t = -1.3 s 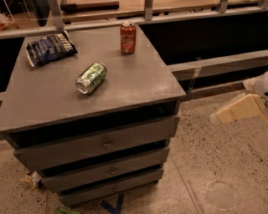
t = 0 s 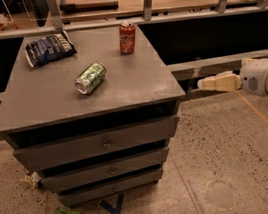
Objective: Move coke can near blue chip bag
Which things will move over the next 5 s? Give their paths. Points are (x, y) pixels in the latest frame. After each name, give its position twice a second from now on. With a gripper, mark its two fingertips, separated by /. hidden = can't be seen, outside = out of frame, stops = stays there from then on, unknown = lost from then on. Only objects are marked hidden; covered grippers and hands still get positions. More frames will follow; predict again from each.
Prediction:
robot gripper with beige fingers: (199, 86)/(199, 82) (187, 83)/(187, 79) (171, 78)/(172, 74) (155, 71)/(157, 67) (138, 61)/(141, 58) (136, 61)/(139, 57) (134, 59)/(137, 56) (133, 55)/(136, 51) (131, 50)/(136, 46) (129, 47)/(135, 42) (126, 46)/(132, 40)

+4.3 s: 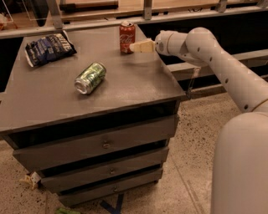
red Coca-Cola can: (127, 38) (127, 38) (127, 38) (127, 38) (127, 38) (126, 35) (119, 32) (108, 29) (99, 28) (92, 29) (88, 31)
robot gripper with beige fingers: (130, 48)/(136, 43) (127, 46)/(133, 40) (124, 45)/(130, 38) (121, 43)/(126, 37) (118, 43)/(122, 36) (117, 41)/(119, 35) (111, 38)/(113, 33) (100, 35)/(102, 29) (91, 35)/(93, 29) (84, 36)/(87, 30) (81, 38)/(83, 32)

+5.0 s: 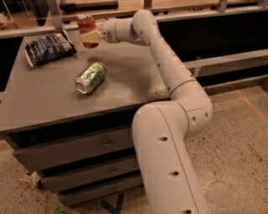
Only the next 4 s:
red Coca-Cola can: (88, 31) (87, 34) (87, 37) stops
robot gripper with beige fingers: (81, 38)/(83, 32) (80, 40)/(82, 34) (79, 43)/(81, 37) (78, 45)/(81, 38) (79, 45)/(81, 38) (78, 47)/(82, 38) (76, 52)/(85, 37) (88, 49)/(96, 34) (103, 44)/(111, 32)

